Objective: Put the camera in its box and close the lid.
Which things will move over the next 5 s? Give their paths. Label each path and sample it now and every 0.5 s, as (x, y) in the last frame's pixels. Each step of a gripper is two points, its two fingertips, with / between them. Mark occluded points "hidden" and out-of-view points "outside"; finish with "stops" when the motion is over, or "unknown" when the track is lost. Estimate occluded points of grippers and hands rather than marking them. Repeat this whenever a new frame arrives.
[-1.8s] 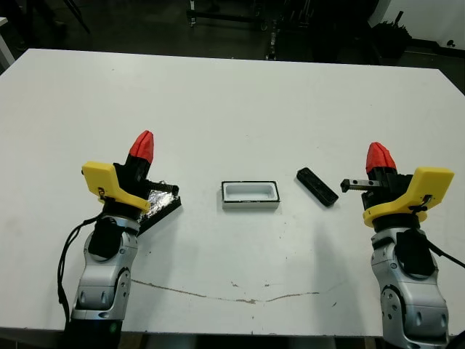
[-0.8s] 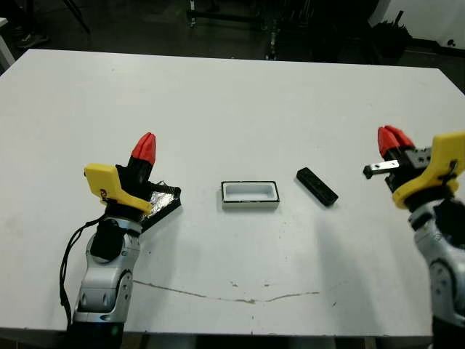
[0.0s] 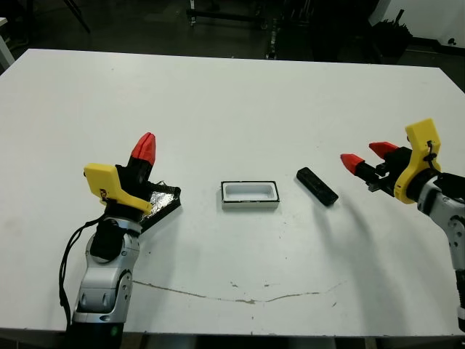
small black camera: (318, 186) (318, 186) (318, 186) (318, 186) (318, 186) (318, 186) (317, 187) (314, 163) (310, 122) (270, 153) (266, 168)
left gripper: (149, 133)/(154, 135) (147, 136)/(167, 143) (144, 139)/(178, 151) (138, 140)/(185, 156) (137, 141)/(187, 158) (137, 142)/(187, 159) (137, 142)/(187, 159) (137, 142)/(187, 159) (137, 142)/(187, 159) (138, 145)/(189, 162) (139, 151)/(189, 167)
right gripper: (341, 156)/(369, 145) (325, 164)/(358, 149) (311, 175)/(346, 154) (304, 189)/(335, 163) (302, 195)/(333, 171) (302, 194)/(328, 177) (306, 192)/(323, 182) (306, 169)/(319, 158) (304, 132)/(315, 116) (270, 163)/(270, 145) (268, 177)/(266, 159)

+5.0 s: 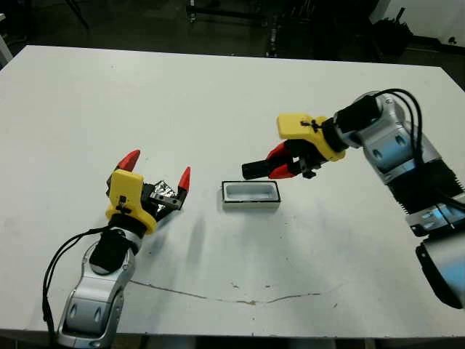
small black camera: (266, 168) (255, 184) (252, 187) (253, 186) (253, 188) (250, 190) stops
right gripper: (268, 177)/(266, 159) (258, 193)/(256, 175) (256, 196)/(253, 178) (256, 195)/(254, 177) (256, 196)/(254, 179) (253, 197)/(250, 180) (250, 198)/(247, 180) (249, 198)/(246, 175) (258, 188)/(256, 148) (269, 150)/(284, 118) (272, 140)/(286, 121)

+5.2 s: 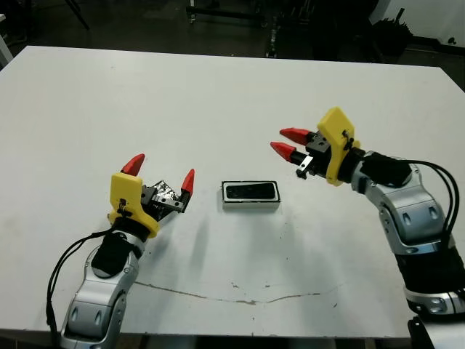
left gripper: (144, 154)/(193, 169) (144, 155)/(193, 169) (141, 150)/(190, 170) (138, 146)/(188, 170) (133, 134)/(180, 166) (129, 138)/(169, 166) (124, 158)/(162, 180) (124, 172)/(161, 194) (124, 181)/(160, 203) (125, 179)/(161, 200) (127, 179)/(162, 203)
right gripper: (270, 143)/(280, 132) (264, 157)/(267, 153) (287, 153)/(289, 149) (309, 148)/(312, 144) (341, 137)/(344, 134) (354, 138)/(358, 134) (352, 140)/(355, 136) (351, 141)/(355, 137) (351, 143)/(354, 140) (348, 145)/(352, 142) (347, 146)/(351, 143)

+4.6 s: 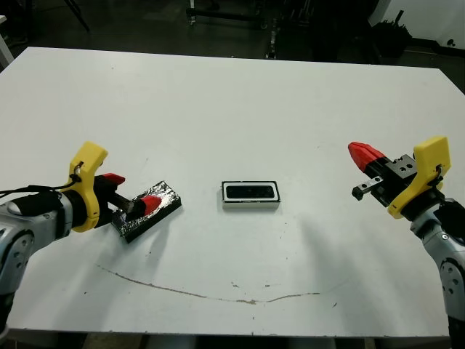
shiny black box lid: (145, 211) (145, 211) (145, 211) (145, 211) (145, 211) (145, 211) (146, 212) (152, 204) (170, 163) (204, 175) (213, 183)
left gripper: (125, 179)/(161, 199) (128, 179)/(162, 204) (131, 179)/(162, 209) (133, 180)/(162, 213) (133, 183)/(161, 217) (133, 187)/(159, 222) (138, 198)/(158, 224) (144, 190)/(162, 218) (158, 150)/(177, 177) (197, 159)/(208, 191) (209, 168)/(216, 199)
right gripper: (348, 145)/(352, 142) (347, 147)/(351, 144) (346, 148)/(350, 145) (346, 149)/(349, 145) (346, 148)/(349, 145) (346, 148)/(349, 144) (344, 147)/(347, 144) (344, 146)/(347, 143) (340, 150)/(344, 147) (337, 152)/(340, 148) (336, 152)/(340, 149)

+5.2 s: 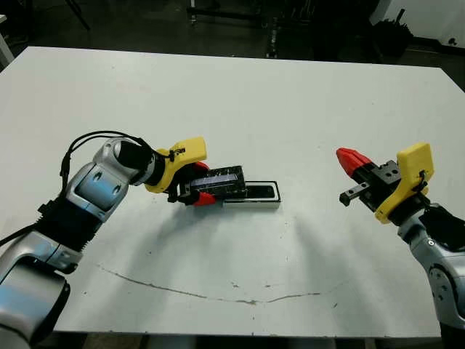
shiny black box lid: (214, 185) (220, 190) (226, 196) (230, 193) (234, 191) (236, 189) (237, 188) (242, 188) (252, 191) stops
left gripper: (211, 171)/(216, 201) (217, 175)/(221, 206) (222, 180)/(226, 212) (227, 178)/(230, 210) (231, 176)/(234, 207) (233, 174)/(237, 205) (234, 173)/(238, 205) (239, 175)/(246, 207) (252, 177)/(261, 210) (275, 177)/(286, 218) (285, 177)/(297, 222)
right gripper: (336, 151)/(340, 148) (336, 152)/(340, 149) (336, 153)/(340, 151) (336, 155)/(340, 152) (336, 157)/(340, 154) (336, 158)/(340, 154) (336, 158)/(340, 154) (337, 157)/(340, 153) (342, 152)/(346, 148) stops

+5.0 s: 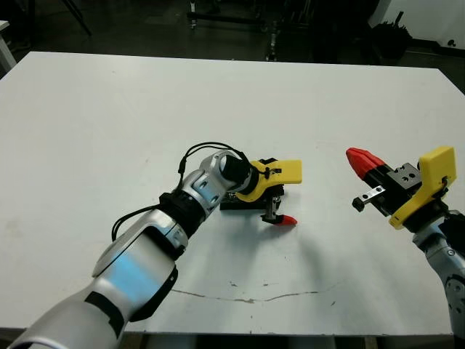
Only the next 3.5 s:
left gripper: (285, 177)/(297, 222) (270, 166)/(275, 208) (251, 131)/(266, 167) (247, 144)/(264, 167) (246, 162)/(260, 173) (252, 185)/(255, 190) (231, 162)/(233, 165) (201, 122)/(203, 126)
right gripper: (346, 151)/(349, 148) (345, 151)/(349, 148) (344, 152)/(347, 148) (343, 152)/(347, 148) (343, 152)/(347, 148) (343, 152)/(347, 148) (339, 149)/(343, 146) (333, 145)/(337, 142)

